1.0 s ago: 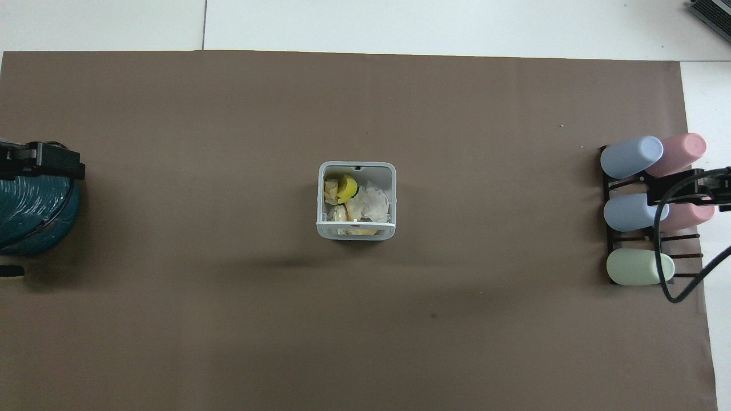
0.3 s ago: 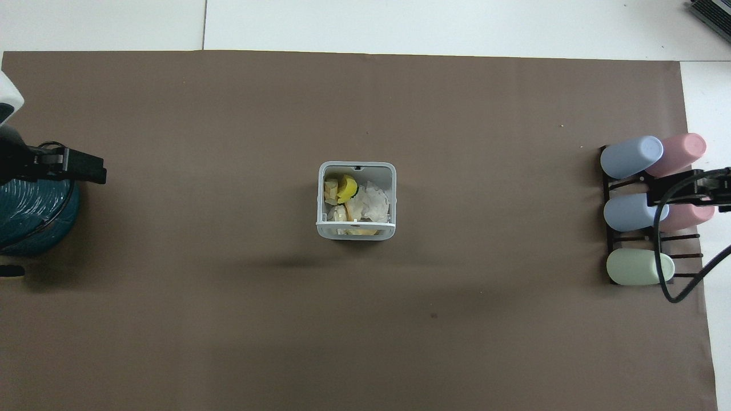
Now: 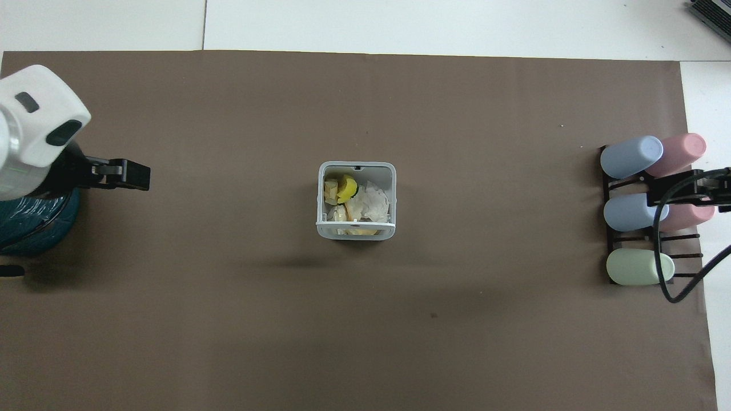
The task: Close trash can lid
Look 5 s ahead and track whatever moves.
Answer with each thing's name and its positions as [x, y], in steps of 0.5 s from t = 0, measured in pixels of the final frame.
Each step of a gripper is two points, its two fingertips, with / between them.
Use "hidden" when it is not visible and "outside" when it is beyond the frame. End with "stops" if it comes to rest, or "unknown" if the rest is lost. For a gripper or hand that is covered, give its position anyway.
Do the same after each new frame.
white trash can lid: [356, 228] [356, 228] [356, 228] [356, 226] [356, 221] [356, 210] [356, 200] stops
robot's left gripper: [145, 182]/[87, 180] [214, 220]/[213, 220] [293, 242]/[292, 242] [342, 239]/[341, 239] [349, 208]/[349, 207] [347, 182]/[346, 182] [349, 173]/[348, 173] [351, 173]/[351, 173] [352, 173]/[351, 173] [352, 183]/[352, 183] [321, 196]/[320, 196]

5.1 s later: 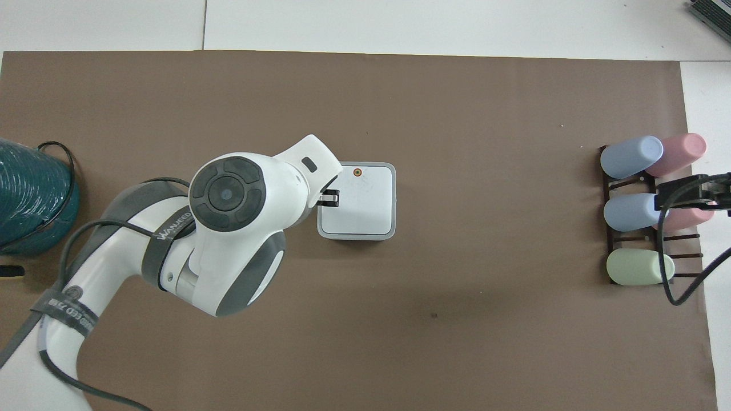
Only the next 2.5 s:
robot's left gripper: [309, 195]/[309, 195] [232, 183]/[197, 181] [142, 187]/[84, 183] [74, 172]/[6, 172] [67, 177]/outside [68, 176]/outside
robot's right gripper: [730, 208]/[660, 203] [730, 208]/[661, 203] [719, 208]/[653, 202] [713, 208]/[647, 203] stops

